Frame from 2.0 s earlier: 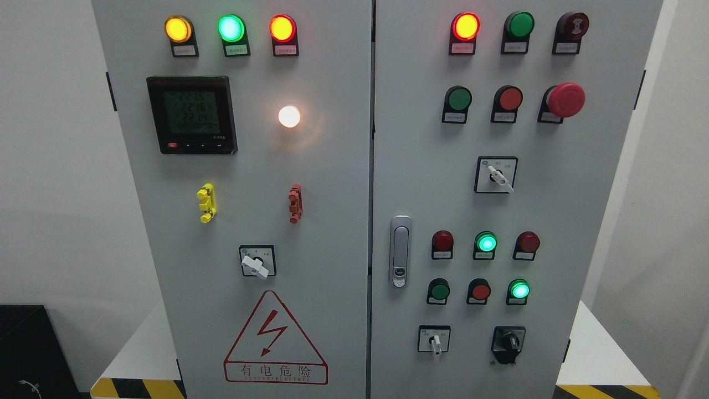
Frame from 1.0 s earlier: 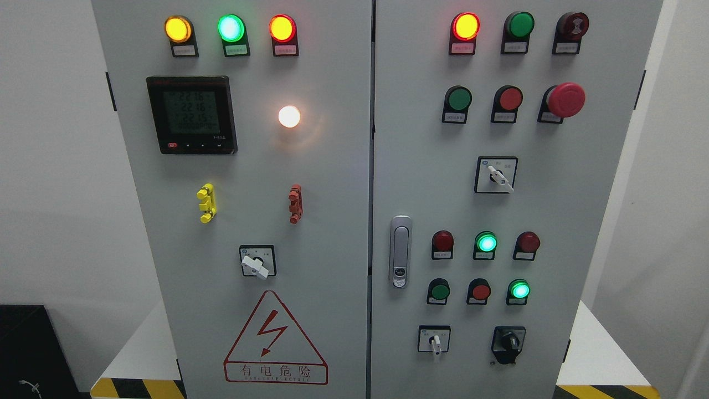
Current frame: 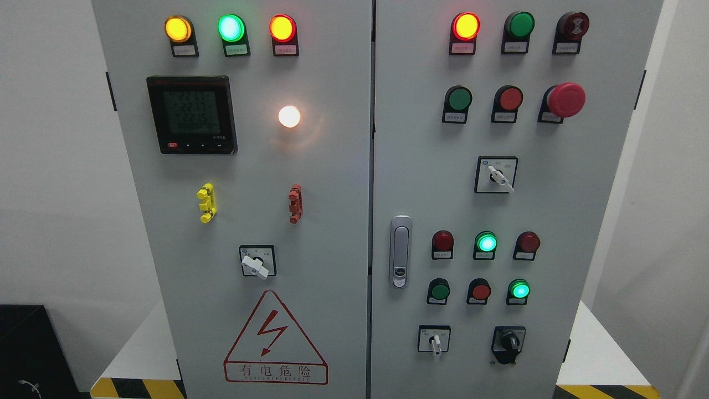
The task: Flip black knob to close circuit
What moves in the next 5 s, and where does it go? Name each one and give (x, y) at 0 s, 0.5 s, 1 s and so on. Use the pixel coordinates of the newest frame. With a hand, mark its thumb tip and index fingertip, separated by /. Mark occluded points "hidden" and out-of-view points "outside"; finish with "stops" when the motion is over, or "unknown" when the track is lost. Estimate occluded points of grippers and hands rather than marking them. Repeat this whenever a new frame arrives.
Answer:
robot hand: outside outside outside outside outside (503, 398)/(538, 398) (502, 393)/(540, 398) (502, 387)/(541, 396) (498, 378)/(537, 391) (496, 364)/(535, 376) (497, 359)/(535, 372)

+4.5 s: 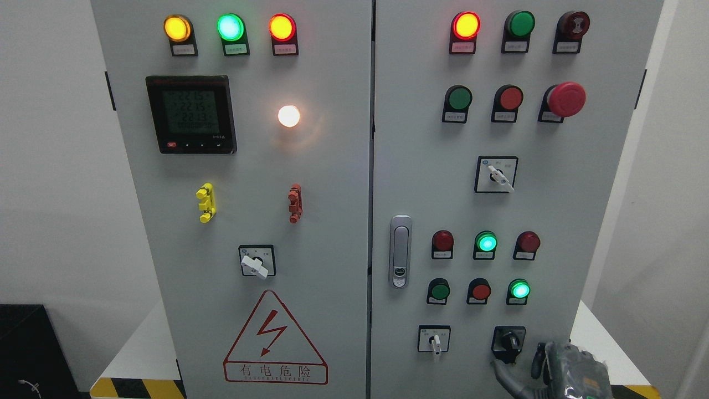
robot hand: (496, 362)/(535, 375) (497, 359)/(535, 371) (498, 358)/(536, 368) (498, 356)/(536, 366) (498, 356)/(536, 366) (499, 356)/(536, 366) (500, 356)/(540, 366) (501, 355)/(543, 366) (503, 354)/(546, 368) (505, 355)/(550, 369) (508, 357)/(552, 369)

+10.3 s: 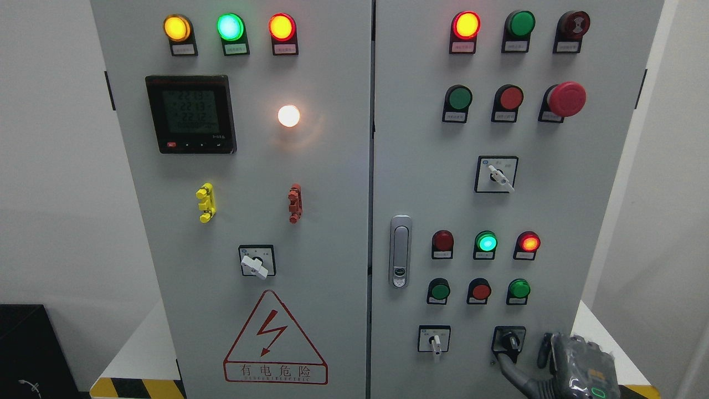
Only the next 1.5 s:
robot hand: (501, 356)/(541, 366) (495, 366)/(534, 376) (482, 389)/(518, 392) (471, 398)/(498, 396)

